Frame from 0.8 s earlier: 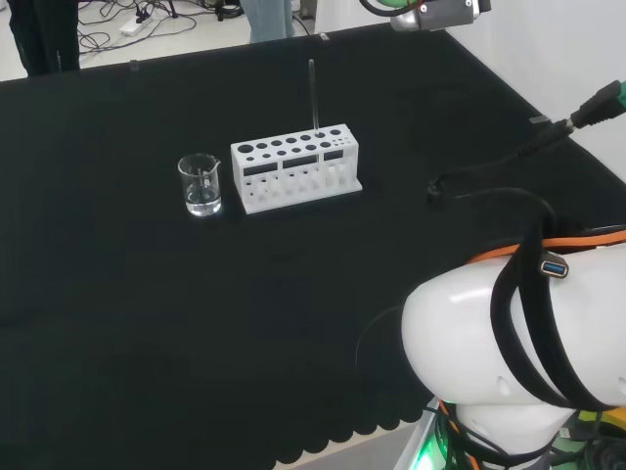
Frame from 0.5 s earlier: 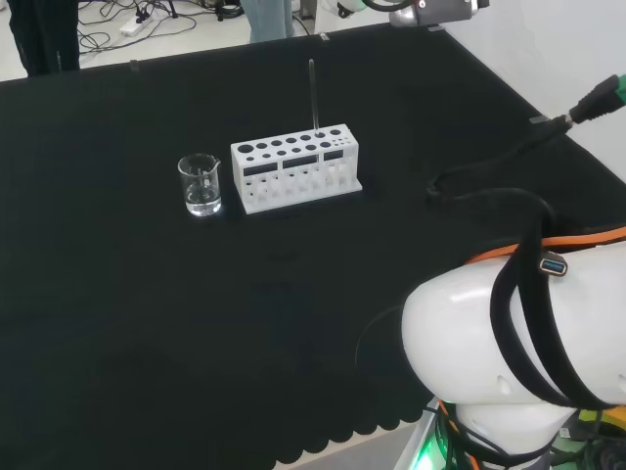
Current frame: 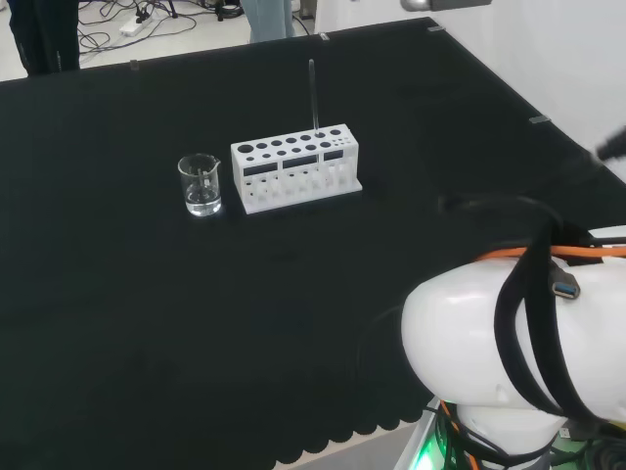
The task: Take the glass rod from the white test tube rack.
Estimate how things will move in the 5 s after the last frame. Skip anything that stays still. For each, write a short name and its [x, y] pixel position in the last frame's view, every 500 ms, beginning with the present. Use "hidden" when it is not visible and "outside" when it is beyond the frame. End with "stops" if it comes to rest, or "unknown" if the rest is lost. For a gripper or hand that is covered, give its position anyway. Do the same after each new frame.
robot's hand: outside outside outside outside outside outside [275, 9] [266, 29] [262, 35] [265, 41] [271, 37]

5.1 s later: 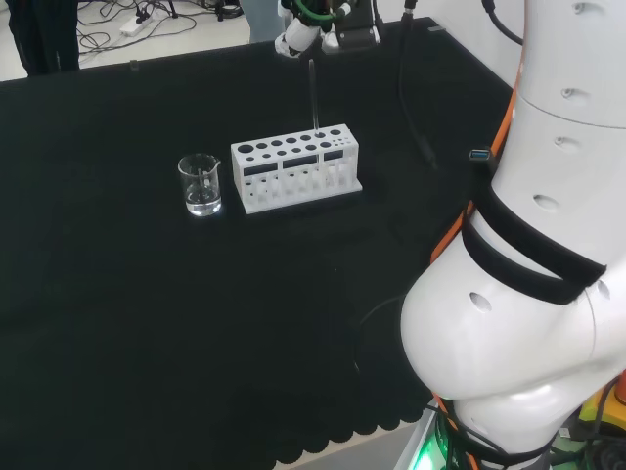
clear glass rod: [315, 117] [315, 117] [315, 117] [315, 117] [315, 117] [315, 117] [316, 117] [315, 110] [313, 98] [311, 86] [309, 66]
robot's hand: [274, 36] [286, 38] [290, 50] [290, 52] [296, 61] [282, 64] [284, 74] [287, 74] [297, 73] [290, 43] [285, 17]

